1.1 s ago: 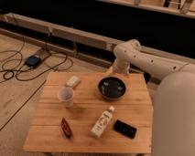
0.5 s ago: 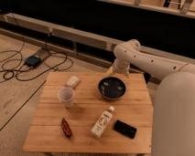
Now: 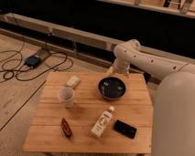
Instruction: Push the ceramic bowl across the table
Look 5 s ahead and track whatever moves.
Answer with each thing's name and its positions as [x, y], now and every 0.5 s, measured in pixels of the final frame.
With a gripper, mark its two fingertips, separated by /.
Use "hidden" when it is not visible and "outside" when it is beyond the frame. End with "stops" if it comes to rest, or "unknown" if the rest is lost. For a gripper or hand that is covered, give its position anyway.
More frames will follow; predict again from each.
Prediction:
dark ceramic bowl: [112, 88] [112, 88] [112, 88] [112, 88] [112, 88] [112, 88] [112, 88] [112, 88] [110, 89] [106, 91] [102, 93]
robot's right gripper: [125, 80]/[106, 80] [125, 80]/[106, 80] [125, 80]/[106, 80] [125, 80]/[106, 80] [125, 79]/[106, 80] [121, 84]/[103, 86] [119, 86]/[103, 89] [117, 88]/[101, 91] [115, 90]/[99, 94] [113, 93]/[96, 98] [109, 95]/[93, 101]

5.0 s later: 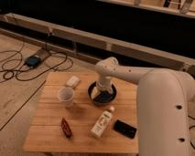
dark ceramic bowl: [102, 93] [102, 94] [102, 94] [102, 94] [102, 94] [102, 94] [101, 95] [99, 98] [96, 102] [93, 104] [93, 104]
robot's right gripper: [109, 95]/[93, 101] [105, 97]/[89, 104] [104, 97]/[88, 103] [104, 97]/[88, 103] [104, 97]/[88, 103] [101, 102]/[85, 109] [95, 107]/[79, 114] [90, 110]/[74, 119] [86, 115]/[69, 124] [80, 115]/[63, 124] [86, 109]/[70, 117]

